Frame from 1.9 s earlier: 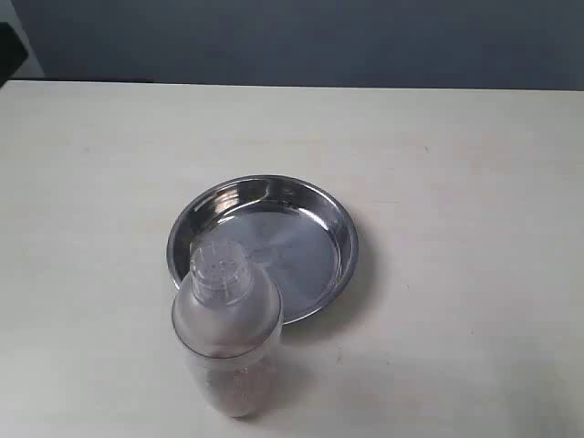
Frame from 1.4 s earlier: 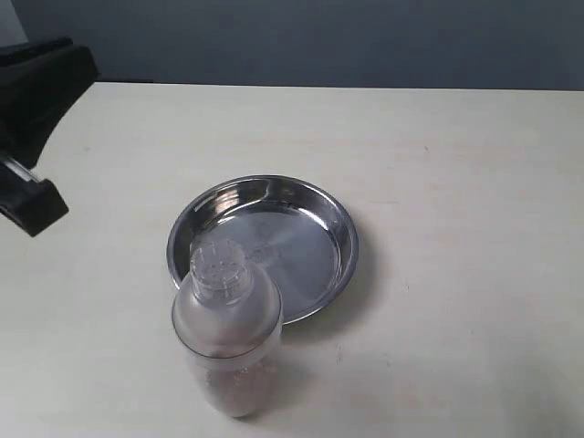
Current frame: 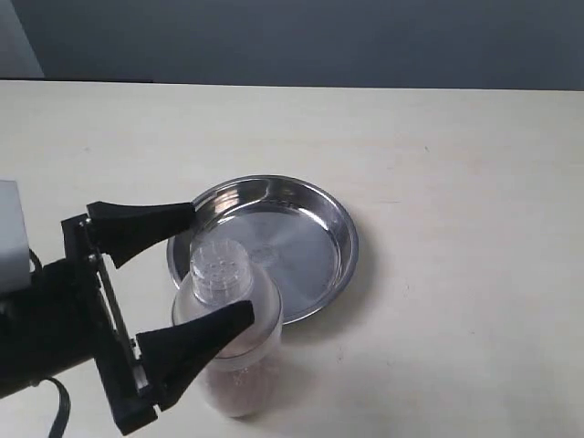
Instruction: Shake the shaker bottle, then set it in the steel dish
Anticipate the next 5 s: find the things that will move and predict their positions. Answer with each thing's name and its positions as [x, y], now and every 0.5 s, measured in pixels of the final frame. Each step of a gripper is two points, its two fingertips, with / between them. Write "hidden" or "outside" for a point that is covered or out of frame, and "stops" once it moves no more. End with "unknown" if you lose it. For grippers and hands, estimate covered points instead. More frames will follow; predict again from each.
clear plastic shaker bottle: [228, 328] [226, 323] [230, 318] [233, 313] [239, 285] [250, 170] [261, 55] [254, 31] [259, 57] [265, 84] [252, 135]
robot's left gripper: [195, 207]/[249, 303] [222, 256]/[270, 340] [236, 270]/[281, 353] [244, 272]/[289, 350] [254, 286]/[290, 356] [259, 179]/[306, 247] [250, 36]/[322, 80] [259, 27]/[335, 58] [263, 41]/[339, 78] [258, 37]/[335, 73] [246, 76]/[320, 110]

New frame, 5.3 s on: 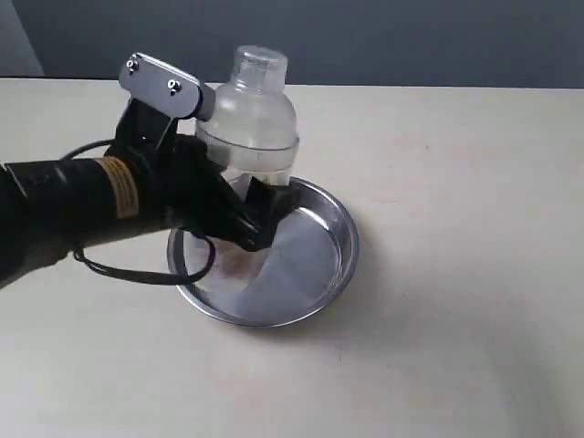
clear plastic shaker bottle: [245, 166] [270, 108] [275, 51] [256, 38] [246, 84] [245, 97] [240, 46] [262, 117] [250, 84] [240, 81] [243, 79]
robot's left gripper: [238, 150]/[303, 187] [210, 112]/[278, 140] [269, 34]/[344, 67] [258, 62]/[330, 99] [250, 10]/[329, 45] [241, 142]/[306, 180] [243, 12]/[323, 54] [262, 130]/[326, 173] [252, 4]/[333, 50] [244, 66]/[318, 105] [243, 56]/[318, 99]

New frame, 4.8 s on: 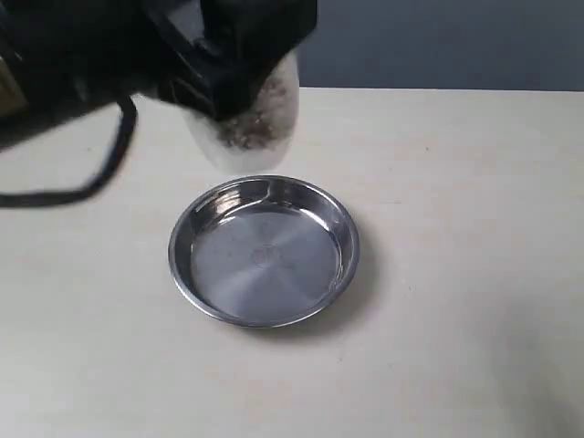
clear plastic shaker bottle: [239, 32] [248, 126] [252, 115] [246, 62] [254, 58] [257, 63] [246, 83] [240, 68] [239, 27] [236, 54] [232, 102]
robot's left gripper: [240, 2]/[322, 40] [254, 30]/[333, 69] [253, 18]/[333, 67] outside/[335, 36] [256, 111]/[324, 151] [256, 21]/[335, 63] [255, 65]/[329, 102] [257, 131]/[323, 171] outside/[332, 23] [248, 110]/[315, 158] [234, 123]/[302, 163]

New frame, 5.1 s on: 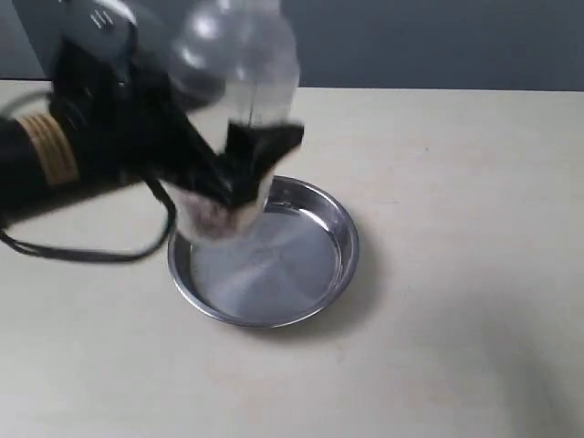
clear plastic shaker bottle: [231, 113] [233, 59] [251, 130] [230, 71] [239, 97] [255, 144] [267, 169] [272, 183] [272, 185] [270, 187] [267, 187]
robot's left gripper: [228, 64]/[303, 108] [241, 37]/[319, 75] [249, 95]/[320, 139] [228, 19]/[310, 61] [250, 67]/[323, 105] [253, 133]/[317, 164] [267, 159]/[325, 187] [258, 164]/[316, 187] [259, 163]/[322, 198] [264, 146]/[329, 183] [251, 101]/[323, 141]

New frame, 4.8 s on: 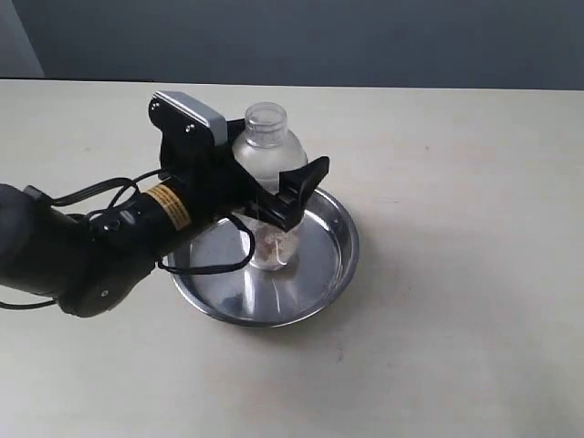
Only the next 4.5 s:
robot's left gripper: [260, 122]/[328, 160] [220, 55]/[299, 100] [59, 43]/[60, 43] outside outside outside outside stops

